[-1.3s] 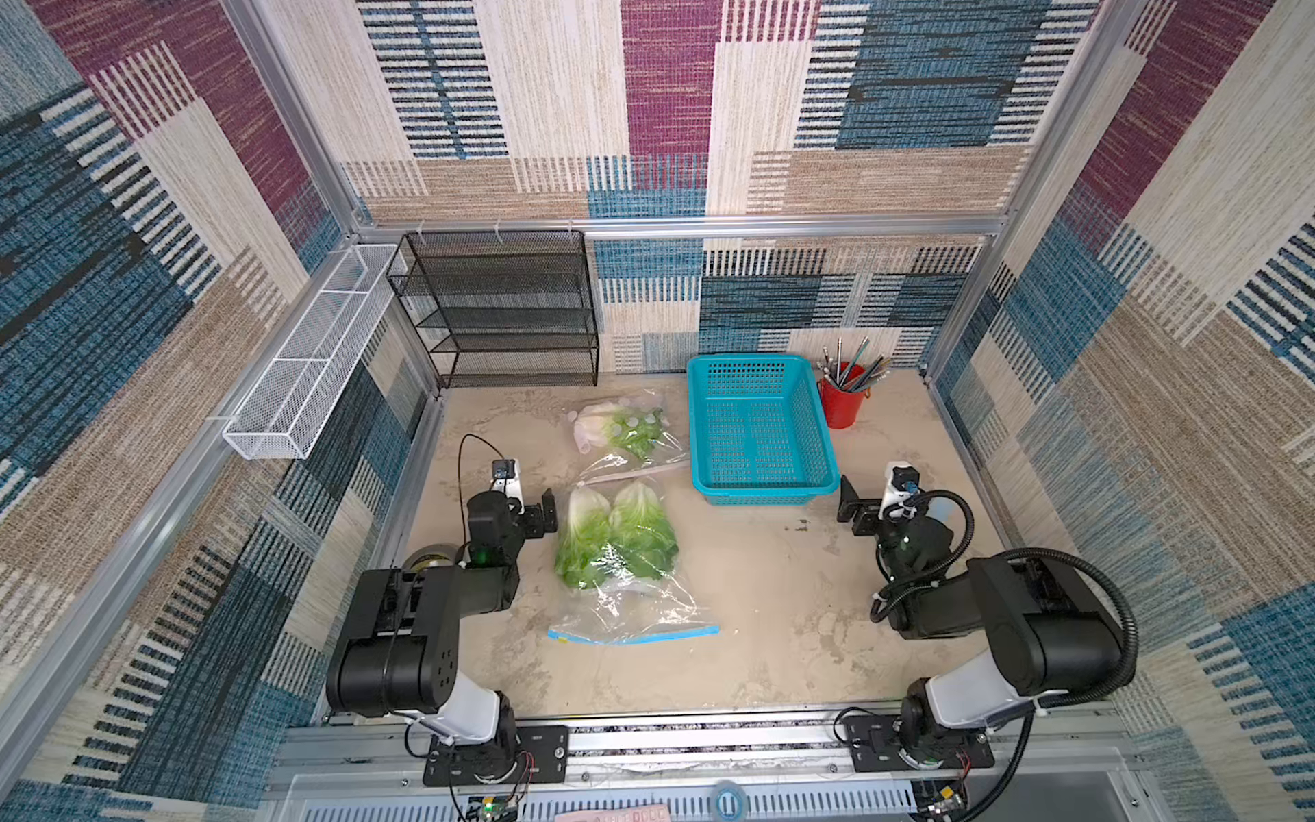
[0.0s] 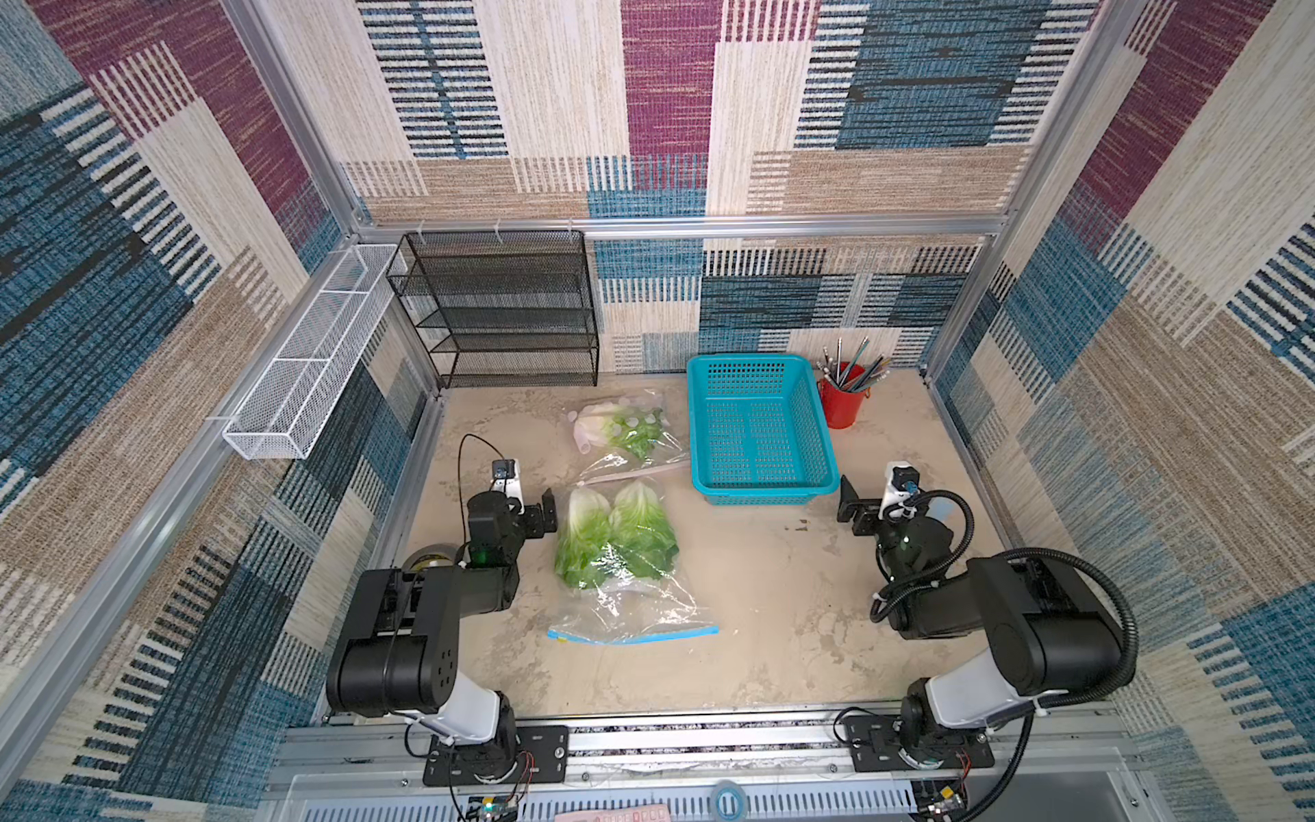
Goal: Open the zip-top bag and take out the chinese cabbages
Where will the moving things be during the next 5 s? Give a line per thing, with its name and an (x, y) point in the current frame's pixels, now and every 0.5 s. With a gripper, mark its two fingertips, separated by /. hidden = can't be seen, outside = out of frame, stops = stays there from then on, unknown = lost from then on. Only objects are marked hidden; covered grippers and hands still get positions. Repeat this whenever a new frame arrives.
robot's left gripper: (499, 494)/(548, 492) (493, 486)/(533, 484) (479, 456)/(519, 451) (509, 461)/(548, 458) (530, 512)/(564, 511) (540, 545)/(566, 543) (546, 549)/(568, 547) stops
robot's right gripper: (845, 478)/(897, 477) (850, 470)/(902, 469) (864, 463)/(914, 466) (845, 455)/(890, 452) (767, 460)/(805, 445) (662, 582)/(692, 548) (656, 659)/(680, 621) (656, 666)/(680, 630) (647, 653)/(672, 621) (646, 643)/(673, 615) (656, 614)/(657, 613)

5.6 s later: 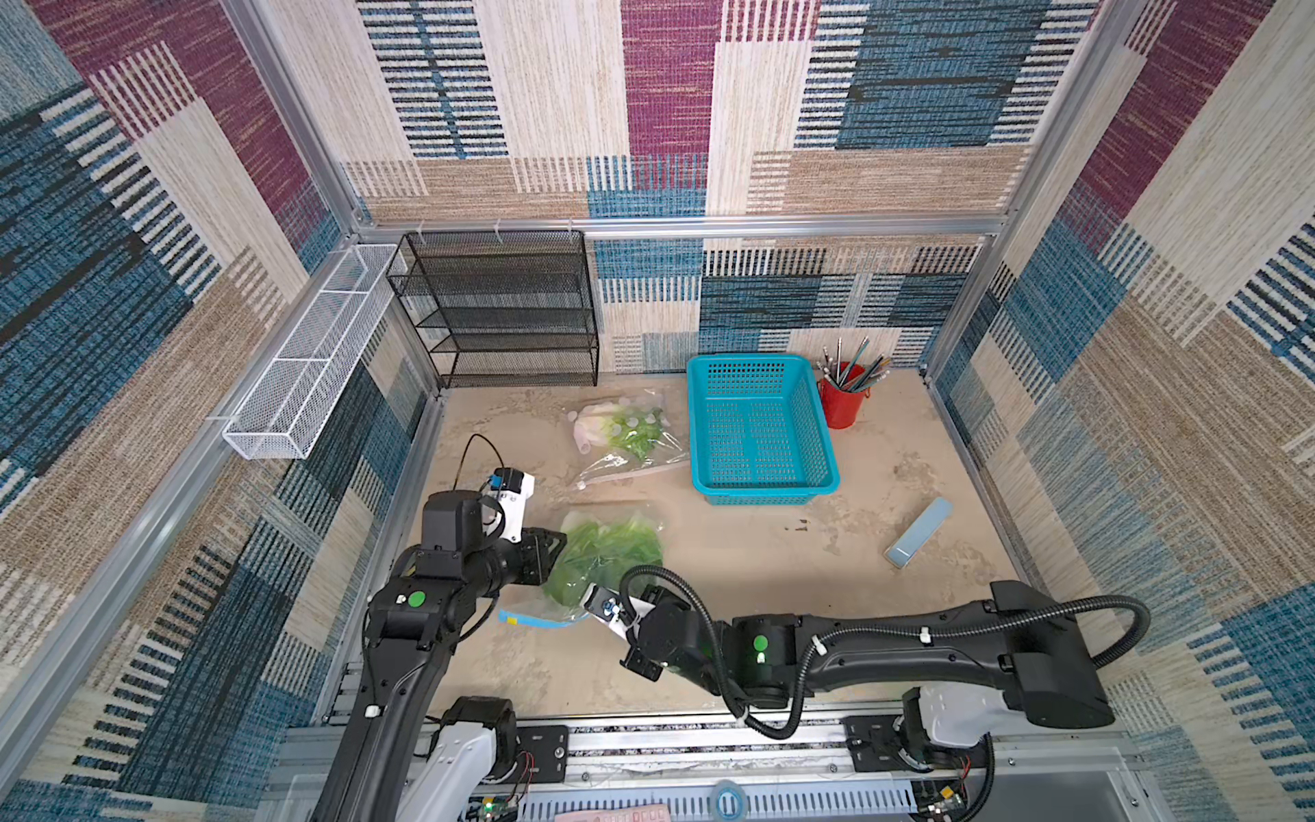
clear blue-zip bag of chinese cabbages: (602, 569) (606, 558) (610, 547) (612, 539) (610, 537) (608, 534) (617, 533) (624, 535) (629, 543) stops
robot's left gripper: (552, 538)/(565, 539) (543, 528)/(554, 530) (541, 530)/(555, 533) (541, 538)/(560, 544) (544, 546)/(571, 560) (552, 533)/(579, 551) (568, 539)/(570, 541) (598, 536)/(599, 537) (613, 543)/(614, 544) (620, 545)/(621, 546) (606, 529)/(616, 542)
robot's right gripper: (611, 609)/(612, 608) (610, 593)/(611, 592) (622, 557)/(622, 556) (626, 528)/(626, 527) (625, 524)/(625, 524) (621, 523)/(621, 523) (619, 518)/(621, 513) (634, 496)/(656, 461) (640, 507)/(663, 454) (632, 530)/(643, 483) (635, 520)/(635, 519)

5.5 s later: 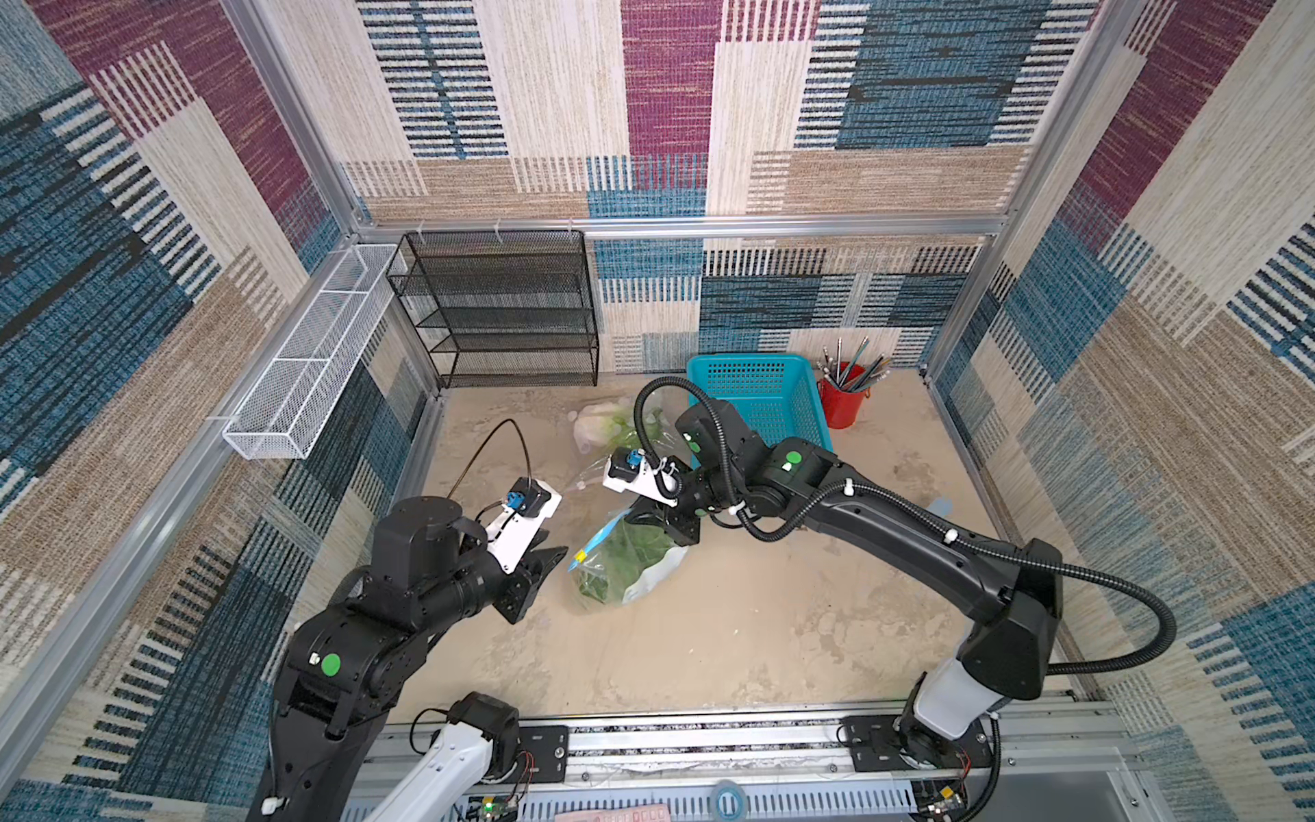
robot's left gripper: (549, 534)/(566, 550) (541, 543)/(557, 558) (556, 551)/(570, 568) (565, 551)/(576, 564) (573, 553)/(574, 553) (573, 552)/(577, 557) (572, 553)/(578, 560) (573, 555)/(574, 556) (584, 542)/(584, 542) stops
robot's right gripper: (627, 521)/(627, 520) (619, 525)/(620, 524) (622, 521)/(622, 521) (623, 521)/(623, 520) (623, 521)/(623, 521) (623, 521)/(623, 520) (623, 521)/(623, 520) (622, 526)/(623, 517) (622, 528)/(632, 469) (618, 533)/(629, 481) (609, 534)/(611, 509)

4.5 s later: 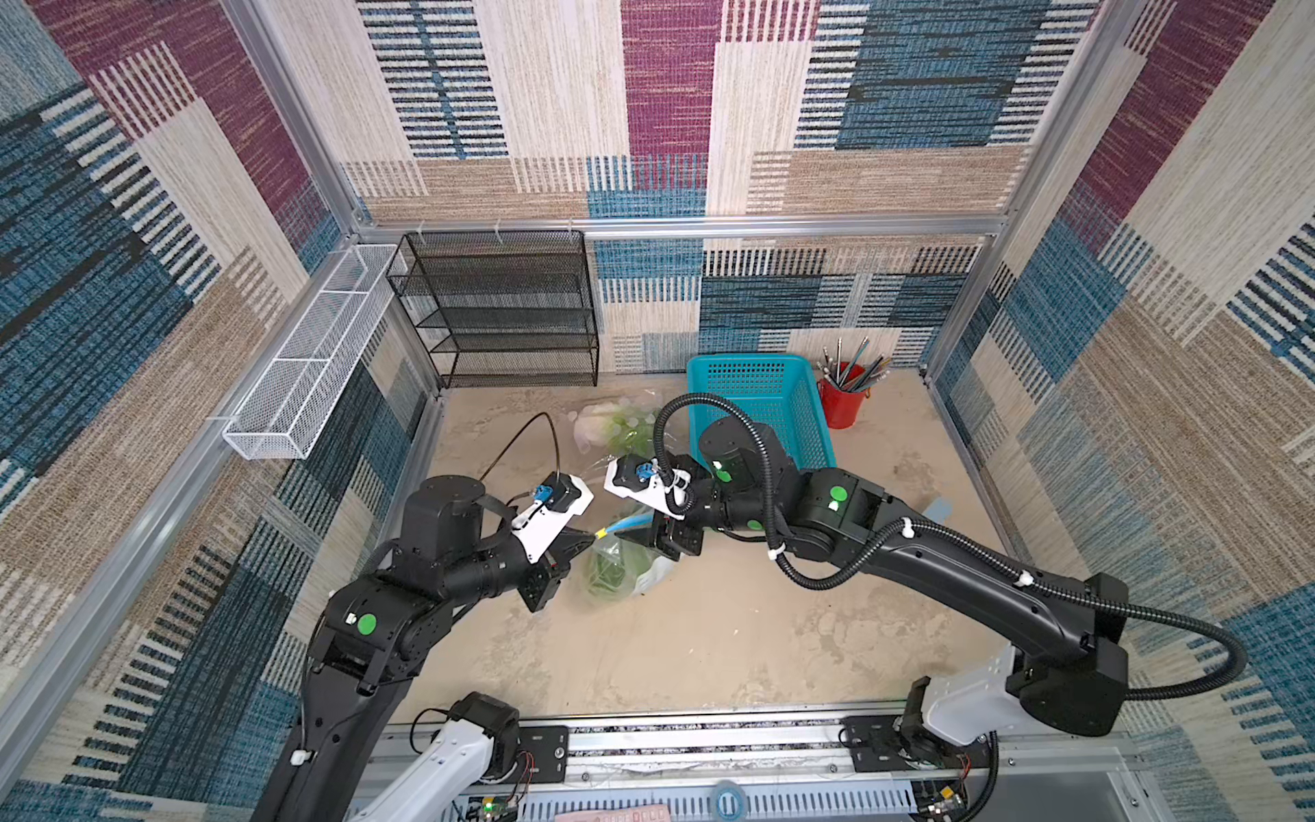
robot's left gripper: (592, 538)/(593, 539) (591, 542)/(591, 542) (585, 548)/(586, 549) (578, 553)/(579, 553) (575, 549)/(580, 557) (574, 546)/(584, 560) (574, 546)/(588, 566) (575, 546)/(591, 567) (587, 546)/(588, 546) stops
robot's right gripper: (618, 533)/(629, 481) (609, 534)/(611, 509) (606, 550)/(609, 515) (607, 540)/(607, 538) (610, 551)/(610, 550) (615, 553)/(615, 552) (618, 540)/(618, 539) (617, 541)/(617, 539) (618, 540)/(618, 539) (616, 547)/(618, 520) (596, 547)/(596, 524)

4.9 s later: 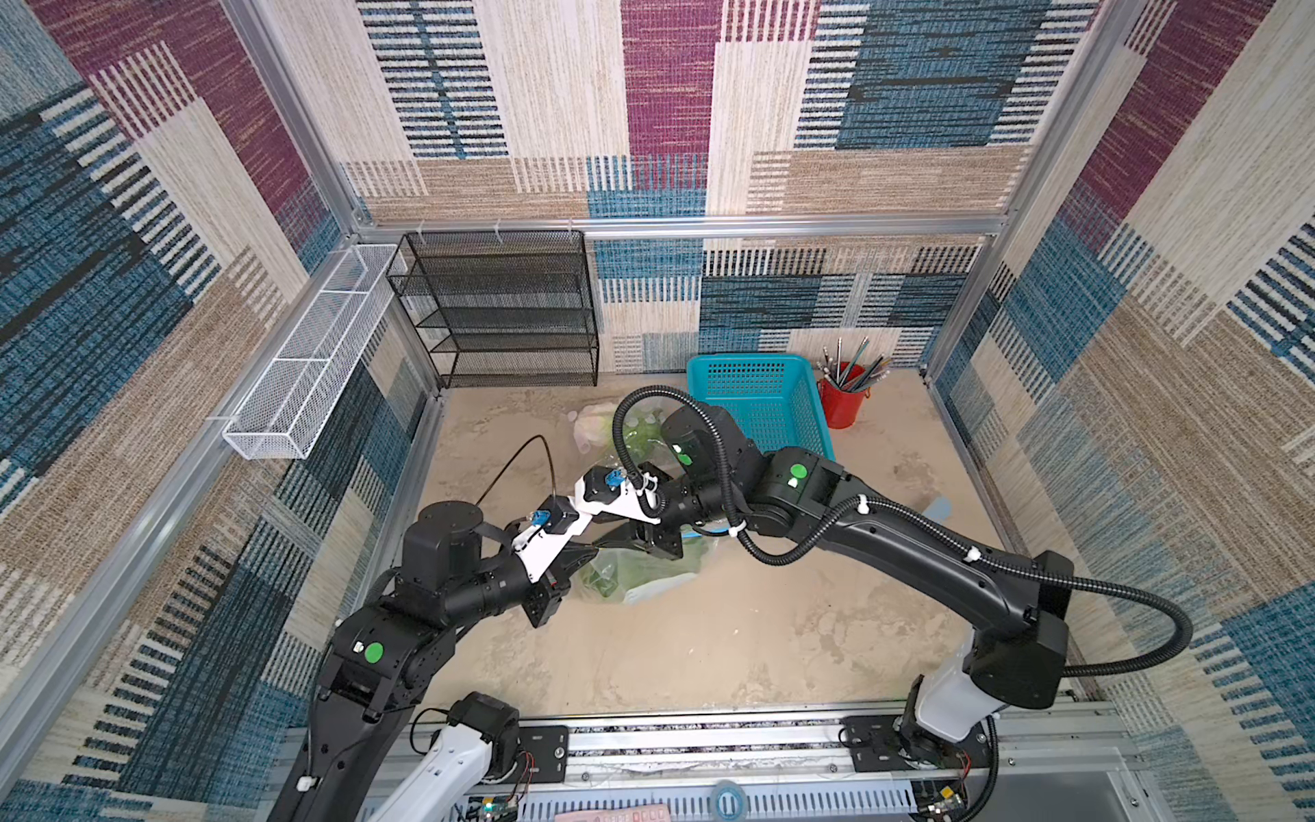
robot's right gripper: (596, 543)/(596, 520) (597, 555)/(596, 528) (597, 556)/(595, 534) (603, 563)/(601, 534) (611, 565)/(606, 529) (610, 560)/(607, 535) (609, 551)/(608, 548) (620, 545)/(620, 541) (636, 540)/(635, 536) stops

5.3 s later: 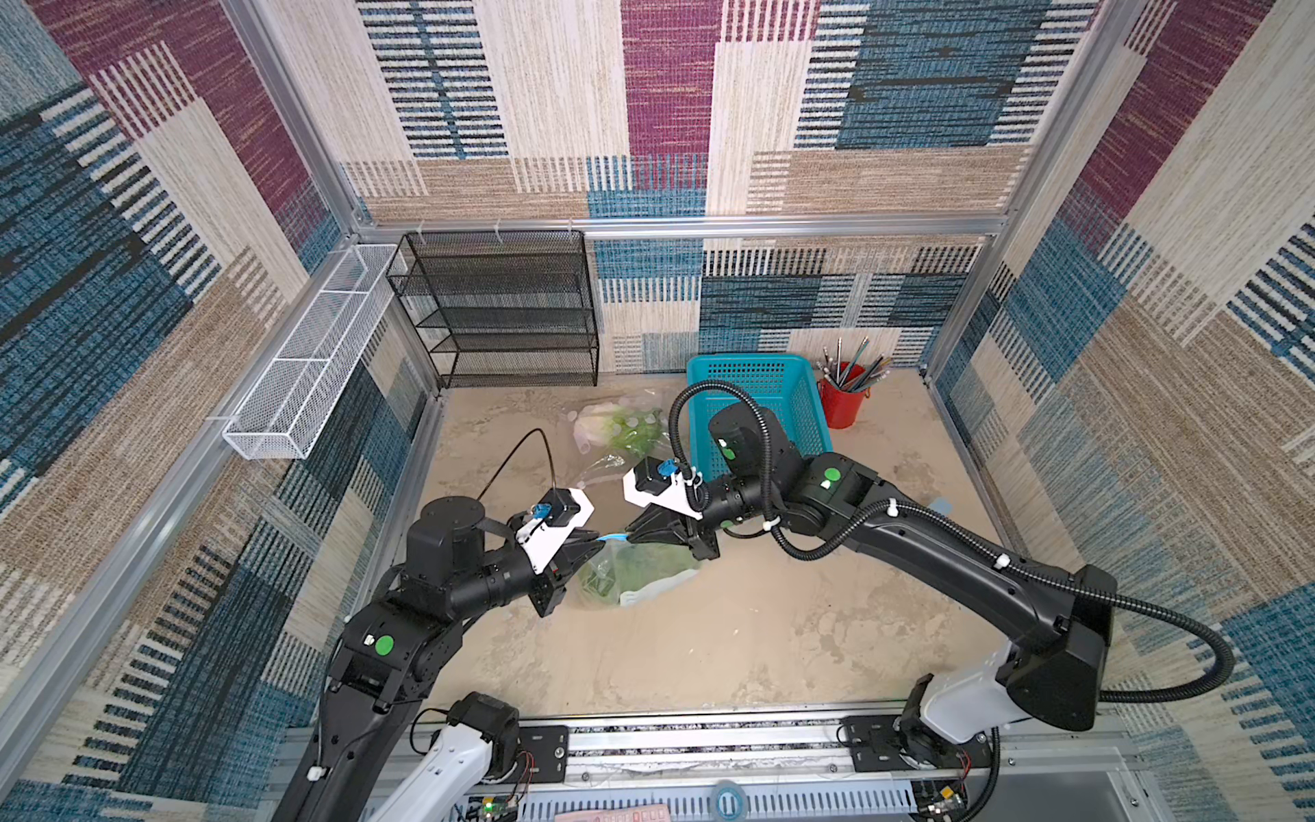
robot's left gripper: (598, 536)/(603, 544) (600, 537)/(601, 539) (579, 537)/(580, 539) (565, 536)/(566, 537) (559, 535)/(560, 536) (555, 535)/(556, 536) (552, 540)/(554, 541) (555, 540)/(556, 542) (558, 543)/(559, 544) (571, 549)/(572, 550) (584, 565)/(587, 569)
robot's right gripper: (629, 538)/(629, 535) (627, 538)/(626, 534) (642, 537)/(642, 533) (671, 530)/(671, 527) (690, 528)/(691, 525) (705, 528)/(706, 524) (717, 533)/(718, 530) (721, 535)/(722, 532) (726, 543)/(727, 540) (708, 535)/(709, 532) (689, 518)/(690, 515)

